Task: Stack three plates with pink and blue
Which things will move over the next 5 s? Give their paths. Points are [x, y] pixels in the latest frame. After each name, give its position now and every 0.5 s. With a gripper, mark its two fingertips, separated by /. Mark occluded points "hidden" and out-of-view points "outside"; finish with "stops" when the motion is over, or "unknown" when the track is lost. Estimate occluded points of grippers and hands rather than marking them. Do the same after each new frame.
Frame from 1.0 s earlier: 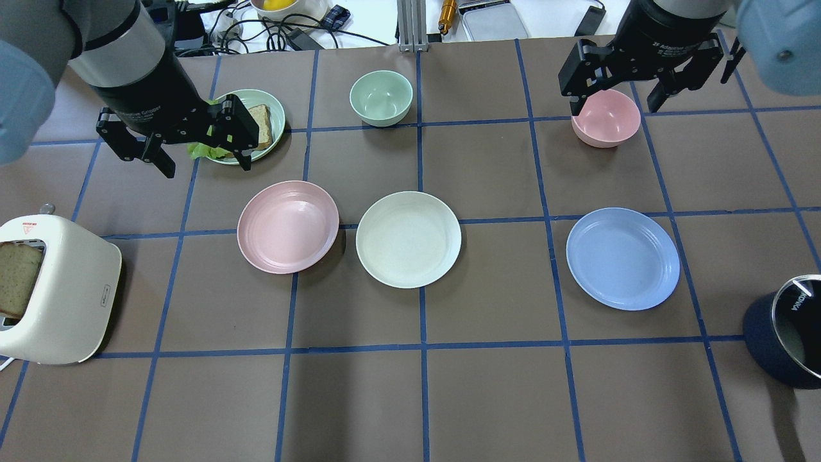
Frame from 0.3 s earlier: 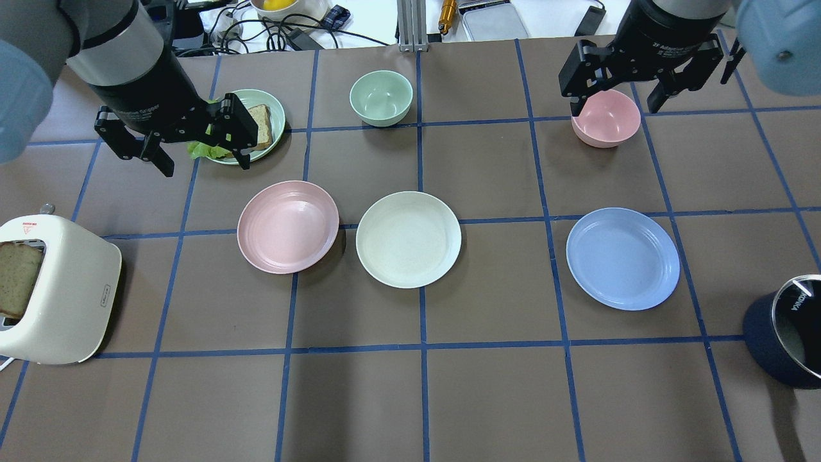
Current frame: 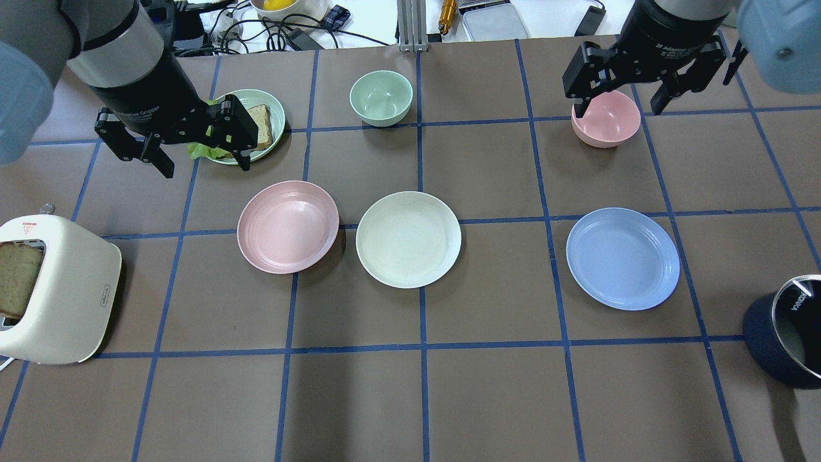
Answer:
pink plate: [287, 227] [287, 227] [287, 227] [287, 227] [287, 227] [285, 218] [287, 201] [314, 189] [352, 206] [387, 227] [408, 239]
blue plate: [622, 258] [622, 258] [622, 258] [622, 258] [622, 258] [620, 258] [618, 257] [621, 254] [626, 243] [630, 231] [610, 222]
robot's left gripper: [175, 172]/[245, 165] [181, 175]/[249, 168] [234, 196]/[290, 202] [281, 232]/[321, 255] [300, 240]/[326, 268] [315, 255]/[318, 260] [309, 222]/[310, 224] [355, 204]/[357, 205] [427, 222]/[429, 223] [455, 247]/[459, 248] [425, 220]/[464, 230]
robot's right gripper: [581, 111]/[650, 109] [619, 141]/[682, 140] [660, 192]/[715, 192] [645, 230]/[693, 230] [646, 242]/[685, 242] [653, 248]/[675, 248] [661, 252]/[665, 252] [669, 246]/[672, 246] [682, 230]/[685, 230] [687, 221]/[690, 221] [680, 215]/[682, 215]

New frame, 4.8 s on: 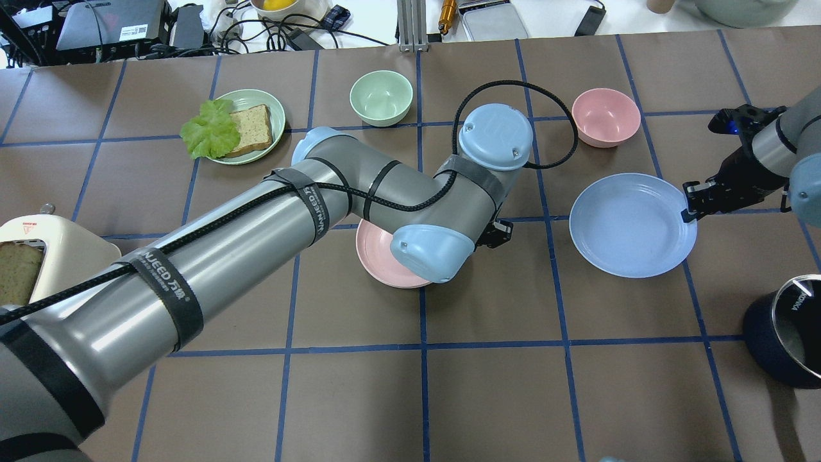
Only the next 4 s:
blue plate: [632, 225] [577, 219] [519, 214] [450, 220] [417, 225] [410, 234] stops
robot's left gripper: [445, 237]/[468, 243] [379, 192]/[429, 202] [285, 173]/[344, 172] [227, 191]/[294, 187] [208, 196]/[277, 189] stops
robot's right gripper: [686, 217]/[688, 217] [656, 211]/[658, 212] [574, 214]/[577, 215] [494, 225]/[497, 226] [470, 226]/[473, 227] [457, 207]/[486, 216] [489, 158]/[533, 164] [557, 125]/[612, 126] [576, 121]/[642, 119]

